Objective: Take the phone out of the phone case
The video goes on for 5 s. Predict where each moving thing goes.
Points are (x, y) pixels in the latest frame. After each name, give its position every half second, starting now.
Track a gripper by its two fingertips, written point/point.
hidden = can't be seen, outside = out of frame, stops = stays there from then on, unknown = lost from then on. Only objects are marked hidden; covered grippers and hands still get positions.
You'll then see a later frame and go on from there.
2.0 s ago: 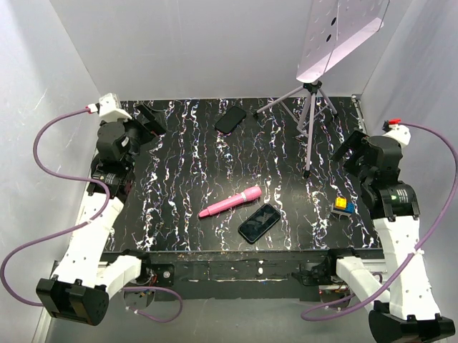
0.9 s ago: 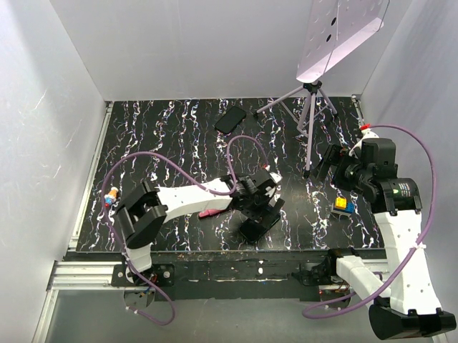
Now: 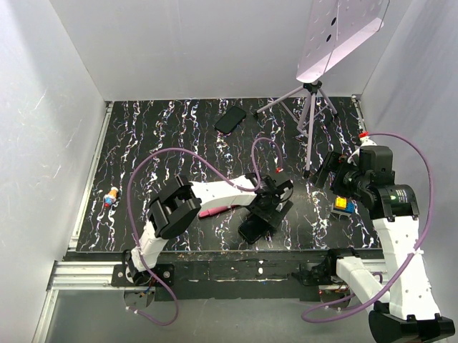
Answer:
black smartphone with light edge: (259, 223) (259, 223) (257, 220) (253, 199) (248, 191) (253, 189) (261, 178) (262, 171) (258, 169) (250, 170) (250, 170)
black phone case: (259, 223) (259, 223) (257, 220) (253, 199) (248, 191) (253, 189) (261, 178) (262, 171) (258, 169) (250, 170) (250, 170)
robot's left gripper: (252, 212)/(273, 226) (257, 215)/(270, 225) (252, 212)/(268, 223) (246, 189)/(265, 189) (242, 190)/(257, 179) (242, 190)/(258, 175) (243, 173)/(251, 163) (262, 161)/(261, 157) (265, 161)/(265, 160) (257, 162)/(257, 161) (257, 161)/(257, 160)
robot's right gripper: (312, 179)/(335, 187) (318, 180)/(342, 189) (321, 188)/(345, 198) (298, 197)/(317, 203) (260, 201)/(273, 201) (255, 202)/(255, 202) (268, 187)/(268, 187) (264, 187)/(264, 187) (265, 182)/(269, 183) (265, 196)/(266, 194) (259, 196)/(259, 195)

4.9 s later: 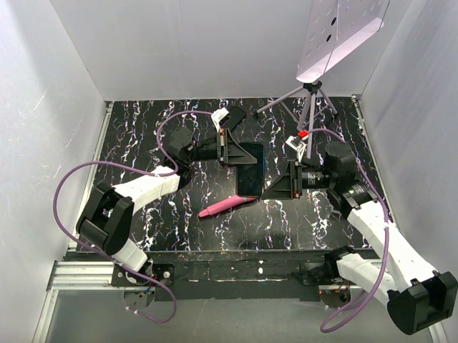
black smartphone with light edge: (250, 169) (249, 171) (245, 174) (249, 162) (255, 150) (262, 143) (266, 141) (267, 141) (268, 141) (271, 145) (267, 148)
black phone case: (250, 169) (249, 171) (245, 174) (249, 162) (255, 150) (262, 143) (266, 141) (267, 141) (268, 141) (271, 145) (267, 148)
robot's left gripper: (257, 161)/(257, 160) (257, 162)/(257, 161) (255, 165)/(255, 164) (259, 155)/(258, 154) (255, 146)/(255, 144) (266, 136)/(265, 134) (266, 129)/(265, 127) (266, 129)/(265, 127) (268, 130)/(267, 129) (273, 136)/(272, 134) (272, 132)/(271, 130)
robot's right gripper: (261, 196)/(261, 194) (257, 197)/(257, 197) (251, 202)/(251, 201) (253, 190)/(254, 189) (263, 190)/(272, 188) (261, 184)/(266, 182) (267, 171)/(271, 171) (264, 168)/(268, 167) (265, 166)/(265, 166) (267, 174)/(267, 174) (268, 171)/(268, 171)

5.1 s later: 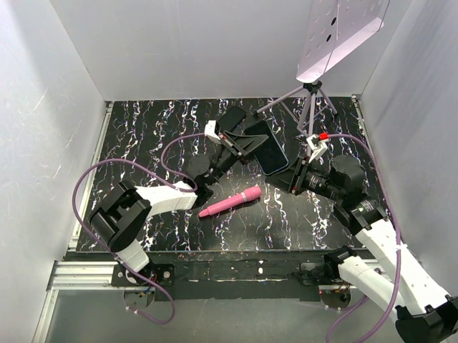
black smartphone with light edge: (266, 148) (252, 142) (253, 144) (253, 145) (254, 145) (257, 146) (260, 150) (270, 144) (273, 142) stops
black phone case: (266, 148) (252, 142) (253, 144) (253, 145) (254, 145) (257, 146) (260, 150) (270, 144) (273, 142) stops
robot's left gripper: (267, 136)/(267, 134) (253, 128)/(252, 127) (256, 132)/(255, 132) (257, 133)/(256, 132) (256, 133)/(256, 132) (258, 133)/(258, 132) (272, 146)/(272, 143) (258, 166)/(261, 169) (263, 168)/(266, 170) (267, 167)/(269, 167) (269, 167)/(271, 167)
robot's right gripper: (267, 178)/(270, 177) (275, 179)/(280, 180) (274, 169)/(276, 170) (274, 166)/(276, 167) (273, 163)/(274, 164) (269, 164)/(271, 165) (265, 165)/(265, 165) (276, 157)/(276, 157) stops

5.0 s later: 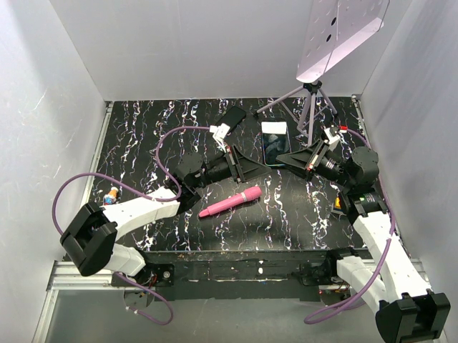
black smartphone with light edge: (276, 143) (278, 143) (274, 151) (272, 178) (261, 183) (215, 191) (184, 188) stops
black phone case: (276, 143) (278, 140) (267, 141) (193, 115) (184, 127) stops
robot's left gripper: (269, 167)/(271, 167) (271, 163)/(273, 163) (266, 151)/(267, 150) (190, 119)/(192, 118) (173, 133)/(184, 125) (154, 134)/(177, 125) (157, 153)/(180, 147) (163, 151)/(186, 146) (196, 134)/(215, 132) (210, 123)/(226, 116) (220, 128)/(239, 127)
robot's right gripper: (277, 158)/(277, 158) (279, 155)/(279, 155) (275, 167)/(275, 167) (276, 195)/(276, 195) (268, 198)/(268, 198) (214, 200)/(214, 200) (187, 195)/(188, 196) (193, 189)/(207, 190) (268, 193)/(282, 194) (281, 199)/(293, 200) (282, 200)/(293, 202)

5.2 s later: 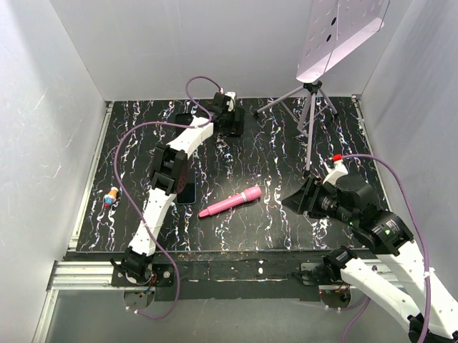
all-black smartphone with case: (230, 119) (230, 119) (230, 121) (227, 131) (224, 139) (225, 149) (233, 162) (247, 189) (252, 197) (258, 197) (267, 181)
robot's left gripper: (222, 131)/(242, 132) (220, 131)/(240, 133) (222, 131)/(239, 134) (211, 150)/(228, 154) (211, 148)/(232, 153) (212, 146)/(227, 150) (217, 145)/(233, 153) (247, 179)/(253, 198) (256, 189)/(259, 210) (256, 181)/(264, 208) (230, 159)/(248, 154)
robot's right gripper: (283, 201)/(294, 203) (284, 202)/(295, 205) (287, 202)/(298, 205) (288, 202)/(298, 205) (284, 204)/(294, 207) (284, 206)/(294, 208) (279, 204)/(290, 207) (278, 187)/(285, 193) (270, 193)/(276, 198) (263, 195)/(263, 196) (277, 181)/(277, 182)

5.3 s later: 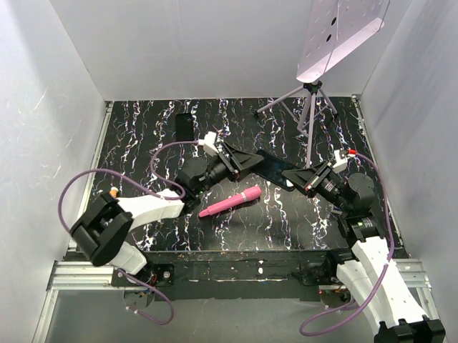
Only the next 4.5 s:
all-black smartphone with case: (273, 170) (275, 175) (278, 180) (277, 185) (277, 177) (268, 174) (266, 174) (264, 175) (258, 175) (257, 174)
robot's left gripper: (258, 165)/(262, 157) (272, 164)/(272, 163) (279, 172)/(278, 171) (279, 172)/(279, 169) (283, 161)/(282, 160) (273, 156)/(272, 155) (273, 158)/(272, 157) (272, 158)/(272, 157) (269, 163)/(268, 162) (275, 160)/(275, 158)
robot's right gripper: (284, 172)/(284, 173) (283, 176)/(285, 178) (277, 194)/(279, 193) (277, 193)/(277, 194) (278, 186)/(278, 186) (276, 200)/(278, 198) (275, 198)/(275, 197) (271, 199)/(271, 199) (257, 206)/(257, 206) (262, 188)/(262, 188)

